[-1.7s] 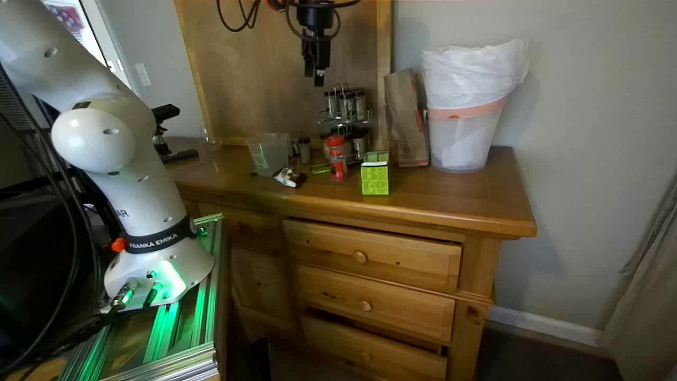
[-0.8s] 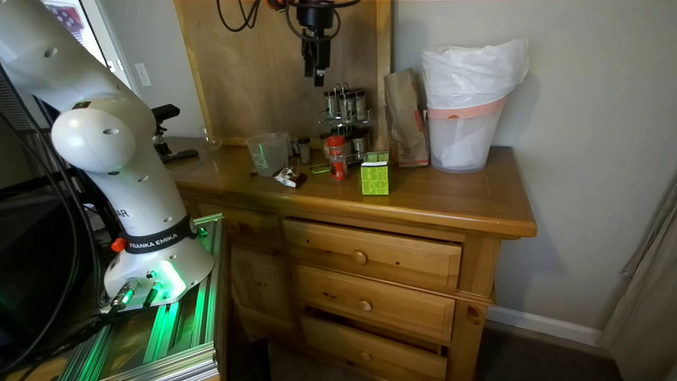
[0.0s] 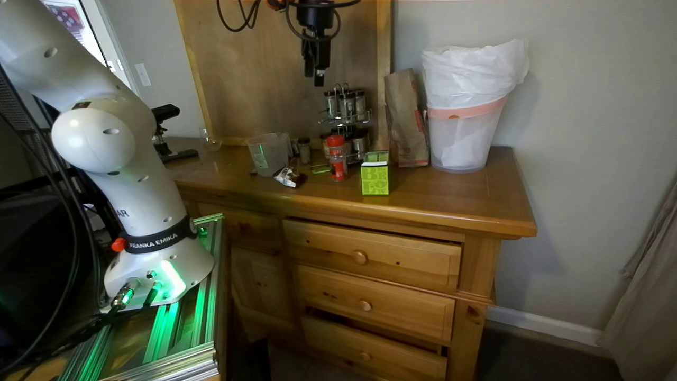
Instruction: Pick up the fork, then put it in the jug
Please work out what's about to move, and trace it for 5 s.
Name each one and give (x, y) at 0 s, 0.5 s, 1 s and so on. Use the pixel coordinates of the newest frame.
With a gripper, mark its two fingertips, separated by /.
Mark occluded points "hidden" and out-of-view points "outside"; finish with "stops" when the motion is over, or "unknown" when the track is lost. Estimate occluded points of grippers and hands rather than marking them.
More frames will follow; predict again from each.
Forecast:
gripper: (319, 86)/(310, 78) (313, 89)/(301, 81) (312, 90)/(300, 82) (312, 90)/(300, 82) (312, 90)/(300, 82) (312, 90)/(300, 82) (312, 90)/(300, 82) (312, 90)/(300, 82) (294, 99)/(276, 89) (274, 103)/(249, 97) (265, 100)/(239, 96)

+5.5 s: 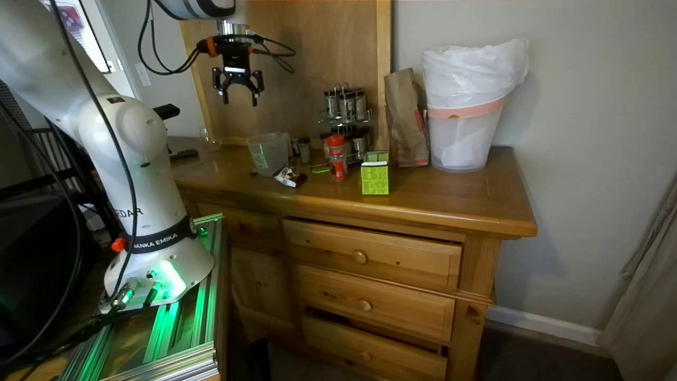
gripper: (255, 106)/(229, 104) (245, 126)/(219, 127) (246, 127)/(220, 128) (251, 137)/(227, 139) (257, 152)/(234, 157) (259, 152)/(236, 156) (259, 137)/(236, 143) (259, 143)/(235, 148) (261, 158)/(243, 161) (262, 163)/(248, 165) (263, 166)/(253, 168)

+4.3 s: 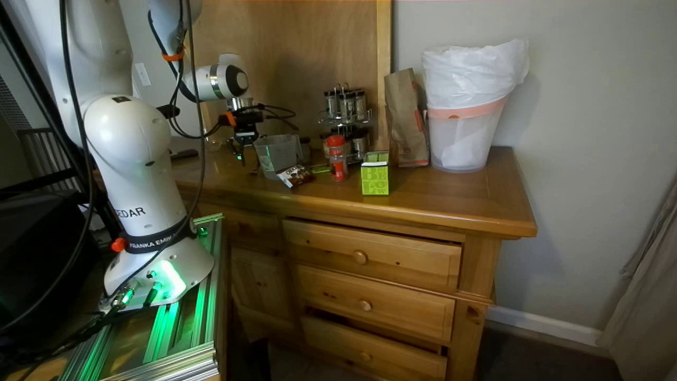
metal fork: (255, 169) (255, 169) (255, 169) (245, 158) (244, 142) (252, 123) (259, 104) (267, 104) (274, 106) (282, 109) (288, 123)
gripper: (259, 163)/(246, 165) (262, 165)/(251, 166) (260, 168)/(257, 168) (249, 163)/(247, 163) (244, 130)/(242, 130) (244, 111)/(242, 111) (265, 94)/(264, 94) (257, 98)/(256, 98) (265, 95)/(264, 95) (287, 99)/(285, 99) (293, 116)/(291, 116)

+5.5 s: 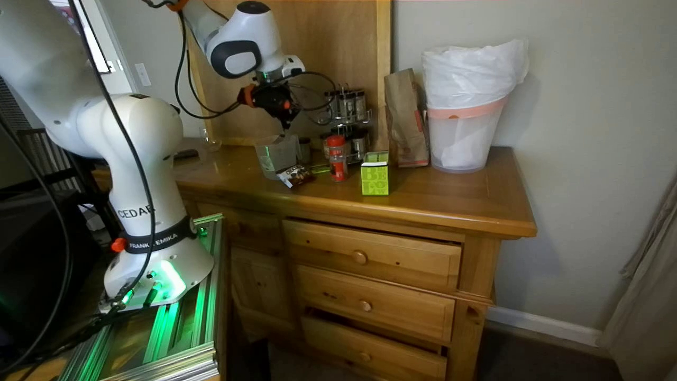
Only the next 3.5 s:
metal fork: (282, 132) (268, 118) (262, 119) (265, 122) (268, 129) (272, 137) (274, 145) (276, 153)
gripper: (288, 127)/(286, 127) (273, 110)/(271, 109) (268, 112)/(266, 112) (270, 116)/(268, 116) (273, 117)/(272, 117) (276, 130)/(274, 129) (280, 135)/(269, 132) (279, 123)/(254, 115)

